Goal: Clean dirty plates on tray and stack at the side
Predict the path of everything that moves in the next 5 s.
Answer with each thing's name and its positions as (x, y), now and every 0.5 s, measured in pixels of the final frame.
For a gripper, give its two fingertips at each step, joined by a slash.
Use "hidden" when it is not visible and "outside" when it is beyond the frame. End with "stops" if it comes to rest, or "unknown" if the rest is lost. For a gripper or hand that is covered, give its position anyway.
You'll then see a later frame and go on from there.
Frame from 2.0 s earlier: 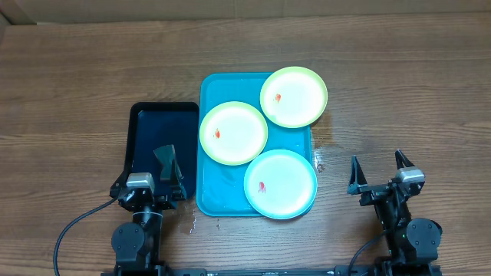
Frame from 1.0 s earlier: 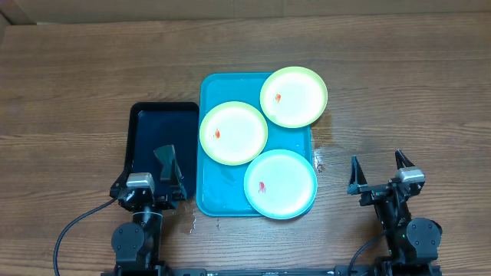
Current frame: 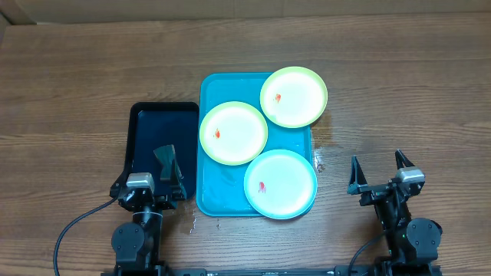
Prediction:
robot's left gripper: (132, 163)/(173, 161) (132, 163)/(173, 161) (132, 163)/(173, 161) (132, 163)/(173, 161) (132, 162)/(173, 160) (132, 157)/(174, 157) (109, 146)/(155, 136) (139, 134)/(178, 127) (140, 144)/(174, 129) (148, 155)/(173, 142) (158, 159)/(172, 151)

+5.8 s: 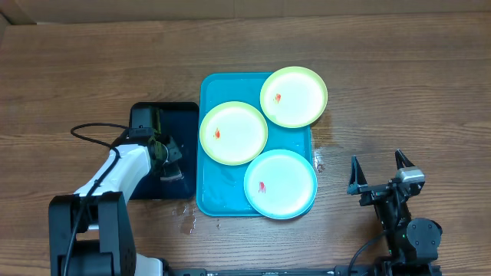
dark green sponge: (168, 163) (166, 165) (173, 153) (189, 143) (201, 139) (213, 136) (220, 134) (220, 134) (220, 134) (224, 136) (228, 141)
robot's left gripper: (167, 158)/(167, 158) (162, 151)/(162, 151) (173, 151)/(173, 151) (208, 126)/(208, 126) (228, 121)/(228, 121) (226, 126)/(226, 126) (220, 125)/(220, 125) (220, 126)/(220, 126) (220, 126)/(220, 126) (222, 124)/(222, 124) (230, 133)/(230, 133)
robot's right gripper: (354, 157)/(395, 152) (342, 163)/(362, 159) (326, 171)/(346, 167) (324, 143)/(340, 142) (289, 138)/(299, 137) (275, 130)/(285, 129) (265, 140)/(276, 138) (262, 134)/(271, 133) (261, 136)/(269, 135) (263, 135)/(264, 135) (264, 137)/(264, 137)

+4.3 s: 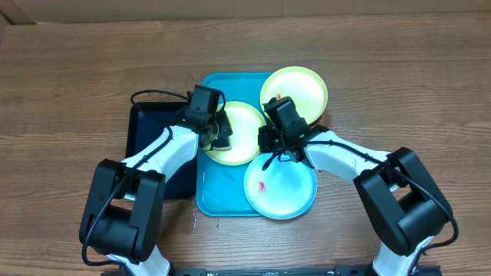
dark green sponge: (220, 134) (229, 139) (222, 145) (216, 144) (223, 140) (231, 147) (221, 149) (216, 143) stops
robot's left gripper: (220, 126)/(220, 126) (232, 128)/(233, 128) (223, 137)/(223, 137) (214, 134)/(214, 134) (229, 132)/(229, 132) (239, 140)/(239, 140) (220, 143)/(220, 143) (214, 134)/(214, 134) (222, 135)/(222, 135) (232, 144)/(232, 144) (221, 137)/(222, 137)

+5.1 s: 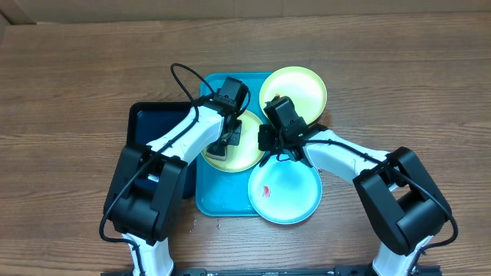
dark green sponge: (219, 145) (216, 146) (224, 143) (227, 143) (215, 143) (211, 129) (200, 122) (188, 126) (176, 144) (174, 153) (176, 153)
yellow-green plate: (232, 140) (232, 142) (232, 141) (232, 142) (232, 143) (232, 142) (232, 142) (232, 138) (233, 130) (248, 120) (257, 104)
robot's left gripper: (218, 136)/(218, 136) (215, 140)/(215, 140) (230, 135)/(230, 135) (233, 135)/(234, 135) (220, 136)/(220, 136) (214, 124)/(214, 124) (199, 107)/(199, 107) (182, 111)/(183, 111) (176, 141)/(176, 141) (157, 141)/(191, 136) (143, 114)/(183, 109)
robot's right gripper: (265, 137)/(265, 137) (265, 137)/(265, 137) (265, 137)/(265, 137) (265, 137)/(265, 137) (265, 137)/(265, 137) (265, 137)/(265, 137) (265, 137)/(265, 137) (265, 138)/(265, 138) (264, 125)/(264, 125) (284, 112)/(285, 112) (287, 93)/(287, 93)

